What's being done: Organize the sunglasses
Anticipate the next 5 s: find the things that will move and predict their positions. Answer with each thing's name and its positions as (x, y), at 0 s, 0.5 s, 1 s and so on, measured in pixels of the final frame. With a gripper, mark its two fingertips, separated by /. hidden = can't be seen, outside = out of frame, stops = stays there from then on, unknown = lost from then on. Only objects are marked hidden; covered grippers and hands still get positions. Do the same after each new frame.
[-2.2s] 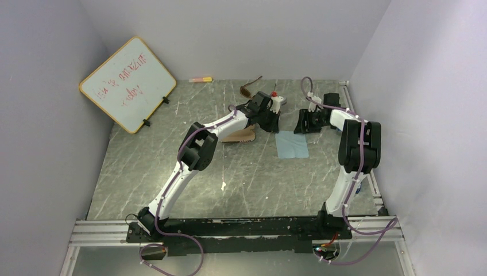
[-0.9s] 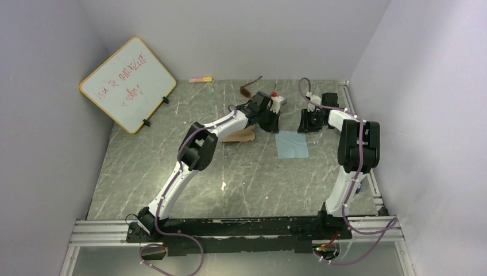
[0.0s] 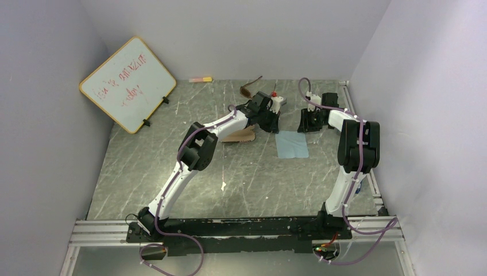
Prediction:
light blue cleaning cloth: (291, 145) (291, 145) (292, 144) (293, 143) (293, 138) (294, 132) (294, 131) (296, 134) hidden hidden hidden
robot's left gripper: (278, 133)/(278, 133) (278, 133)/(278, 133) (278, 133)/(278, 133) (277, 128)/(278, 129) (274, 129)/(278, 131) (261, 117)/(272, 123) (249, 112)/(260, 117) (237, 108)/(248, 114) (231, 107)/(243, 113) (232, 108)/(243, 113) (241, 103)/(251, 109)
robot's right gripper: (298, 131)/(303, 131) (300, 131)/(302, 131) (301, 131)/(301, 131) (302, 129)/(302, 129) (301, 127)/(301, 127) (286, 114)/(290, 113) (293, 114)/(302, 109) (282, 142)/(288, 137) (283, 148)/(289, 143) (287, 144)/(287, 144) (297, 157)/(297, 157)

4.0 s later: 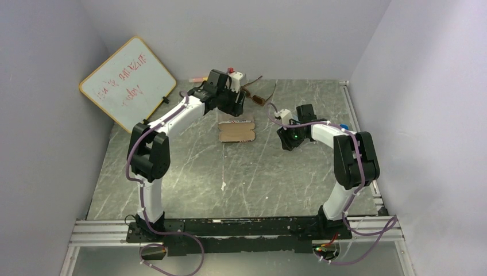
light blue cleaning cloth: hidden hidden hidden (293, 152) (295, 152) (295, 152) (295, 152) (295, 152) (294, 150) (288, 143) (287, 143)
robot's left gripper: (231, 107)/(243, 113) (232, 108)/(243, 113) (239, 103)/(250, 108) (254, 116)/(265, 124) (274, 119)/(286, 132) (285, 130)/(296, 142) (291, 135)/(298, 143) (293, 138)/(296, 141) (289, 135)/(289, 135) (276, 129)/(276, 129) (277, 130)/(277, 130)
robot's right gripper: (283, 148)/(289, 143) (287, 144)/(287, 144) (296, 156)/(296, 156) (304, 167)/(306, 162) (310, 144)/(318, 136) (312, 138)/(322, 133) (312, 136)/(323, 130) (312, 136)/(322, 130) (310, 140)/(319, 136) (305, 141)/(314, 139) (299, 133)/(308, 132)

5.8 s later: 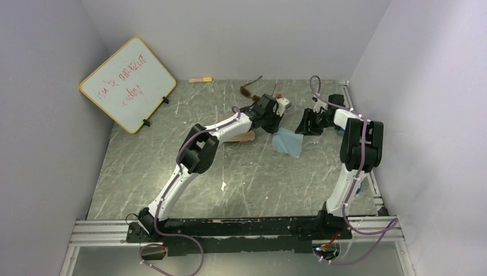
light blue cleaning cloth: (287, 143) (287, 143) (287, 141) (287, 133) (288, 132) (288, 138) (288, 146) stops
robot's left gripper: (277, 131)/(278, 131) (278, 131)/(278, 131) (278, 129)/(278, 129) (279, 117)/(279, 117) (274, 123)/(274, 123) (272, 148)/(272, 148) (275, 145)/(275, 145) (276, 142)/(276, 142) (278, 136)/(278, 136) stops
robot's right gripper: (296, 132)/(303, 134) (295, 132)/(299, 133) (299, 133)/(299, 133) (302, 122)/(302, 122) (305, 121)/(305, 121) (303, 141)/(303, 141) (303, 146)/(303, 146) (302, 140)/(302, 140) (303, 138)/(303, 138) stops

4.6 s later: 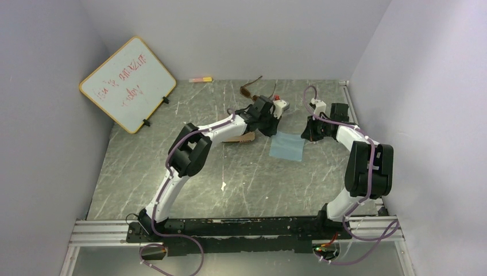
robot's left gripper: (276, 133)/(276, 134) (278, 135)/(278, 135) (275, 141)/(275, 141) (275, 142)/(276, 142) (275, 141)/(276, 141) (273, 143)/(275, 144) (274, 142)/(275, 144) (272, 140)/(274, 141) (269, 139)/(271, 141) (272, 135)/(273, 137) (273, 134)/(275, 135)
robot's right gripper: (302, 136)/(302, 136) (302, 135)/(302, 135) (301, 140)/(301, 140) (301, 144)/(301, 144) (299, 147)/(299, 147) (299, 149)/(300, 149) (298, 151)/(300, 150) (297, 154)/(298, 154) (300, 155)/(300, 155) (298, 158)/(300, 157) (298, 163)/(301, 159)

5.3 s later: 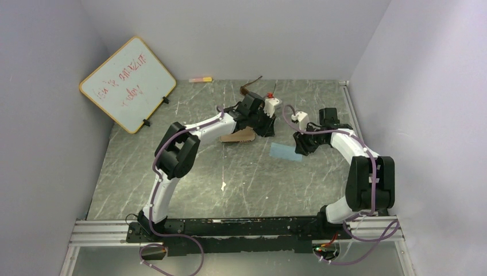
light blue cleaning cloth: (286, 152) (286, 152) (286, 152) (286, 152) (286, 151) (287, 149) (288, 147) (277, 145) (266, 142) (255, 140) (246, 141)
robot's left gripper: (273, 134)/(274, 135) (272, 139)/(275, 141) (273, 142)/(275, 143) (273, 143)/(275, 144) (274, 144)/(274, 144) (274, 144)/(274, 144) (274, 142)/(274, 142) (274, 132)/(274, 132) (261, 132)/(261, 132) (248, 131)/(248, 131) (233, 134)/(233, 134)
robot's right gripper: (296, 151)/(300, 147) (299, 144)/(305, 141) (301, 147)/(307, 145) (300, 147)/(305, 145) (300, 147)/(303, 146) (301, 148)/(301, 148) (301, 139)/(301, 139) (291, 136)/(291, 136) (281, 133)/(281, 133) (264, 134)/(264, 134) (253, 133)/(253, 133)

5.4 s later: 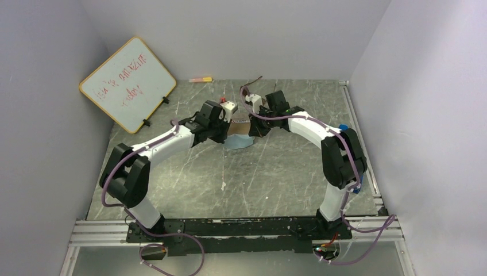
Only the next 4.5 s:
robot's left gripper: (226, 137)/(226, 137) (223, 135)/(223, 135) (223, 134)/(224, 134) (223, 131)/(223, 131) (223, 131)/(223, 131) stops

